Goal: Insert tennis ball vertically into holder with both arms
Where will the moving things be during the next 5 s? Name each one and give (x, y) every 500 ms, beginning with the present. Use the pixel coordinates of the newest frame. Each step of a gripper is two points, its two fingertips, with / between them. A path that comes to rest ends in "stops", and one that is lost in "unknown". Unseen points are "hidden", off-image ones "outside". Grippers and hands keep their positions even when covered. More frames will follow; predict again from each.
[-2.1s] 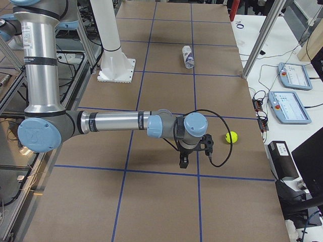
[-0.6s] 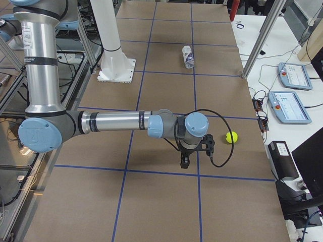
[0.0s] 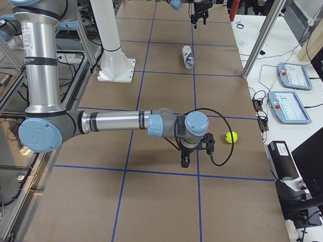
clear tennis ball can with white label: (188, 56) (188, 56) (188, 56) (188, 56) (188, 56) (188, 56) (188, 56) (188, 56) (188, 56) (190, 53) (192, 50)
robot's left gripper: (204, 25)/(196, 29) (196, 44)/(186, 48) (195, 52)/(184, 56) (193, 58)/(183, 61) (194, 59)/(184, 63) (195, 61)/(184, 64) (195, 63)/(184, 66) (195, 63)/(184, 66) (194, 64)/(185, 67) (199, 59)/(190, 63) (201, 48)/(194, 54)

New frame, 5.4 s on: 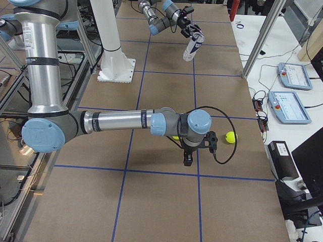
clear tennis ball can with white label: (193, 47) (193, 49) (193, 51) (192, 54) (192, 56) (192, 57) stops
robot's left gripper: (202, 38)/(195, 41) (201, 31)/(195, 34) (195, 39)/(188, 43) (197, 42)/(191, 47) (197, 45)/(192, 50) (197, 46)/(191, 51) (196, 47)/(191, 51) (196, 47)/(191, 52) (196, 46)/(190, 52) (197, 44)/(190, 50) (201, 32)/(195, 38)

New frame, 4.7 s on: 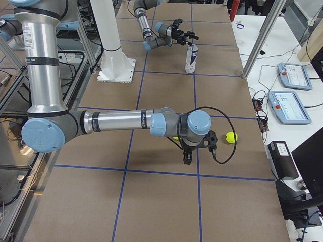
robot's left gripper: (198, 40)/(192, 46) (201, 29)/(195, 35) (194, 30)/(189, 35) (185, 37)/(181, 41) (184, 49)/(180, 53) stops
robot's right gripper: (185, 143)/(186, 161) (188, 140)/(189, 157) (192, 137)/(194, 154) (192, 138)/(194, 155) (190, 136)/(190, 152) (186, 121)/(186, 135) (181, 124)/(183, 137) (182, 129)/(184, 141) (182, 128)/(184, 140) (180, 128)/(182, 140) (178, 128)/(180, 140)

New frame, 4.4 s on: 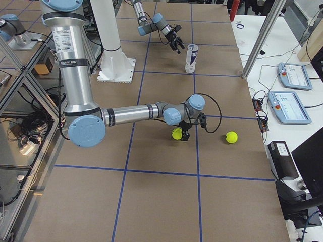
yellow tennis ball: (177, 134) (178, 130) (179, 127) (184, 114) (191, 97) (196, 82) (196, 76) (196, 72) (197, 69) (197, 64) (197, 54)
robot's left gripper: (184, 50)/(180, 54) (184, 50)/(180, 54) (184, 50)/(180, 55) (184, 53)/(180, 57) (184, 57)/(181, 61) (185, 58)/(182, 63) (187, 59)/(183, 65) (191, 58)/(187, 64) (193, 59)/(189, 65) stops
robot's right gripper: (180, 128)/(183, 140) (178, 128)/(180, 140) (179, 125)/(181, 134) (188, 112)/(189, 122) (197, 93)/(197, 102) (200, 79)/(199, 88) (199, 72)/(198, 81) (199, 68)/(198, 76) (199, 65)/(198, 74) (200, 61)/(199, 70) (202, 49)/(202, 58)

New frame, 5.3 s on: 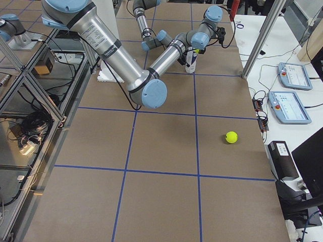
yellow tennis ball: (197, 48) (196, 45) (195, 41) (193, 49) (192, 58) (191, 62) (191, 66) (190, 69) stops
robot's right gripper: (200, 43)/(200, 52) (198, 40)/(198, 48) (197, 37)/(197, 45) (197, 39)/(197, 47) (198, 39)/(198, 48) (198, 37)/(198, 48) (203, 40)/(203, 51) (216, 57)/(218, 68) (229, 88)/(234, 98) (231, 116)/(240, 128) (229, 128)/(238, 138)

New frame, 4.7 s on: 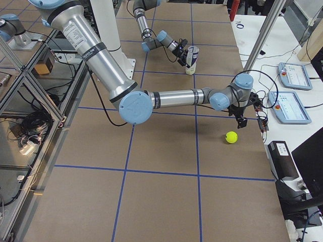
yellow tennis ball: (231, 137) (231, 137) (231, 137) (231, 134) (234, 108) (230, 86) (218, 68) (206, 50) (200, 42) (199, 43) (197, 44)
robot's right gripper: (231, 124)/(240, 135) (228, 129)/(237, 139) (226, 132)/(235, 142) (229, 133)/(235, 140) (235, 114)/(241, 121) (227, 73)/(229, 81) (215, 46)/(215, 54) (205, 39)/(204, 47) (199, 37)/(198, 45) (198, 39)/(197, 47) (197, 41)/(197, 48)

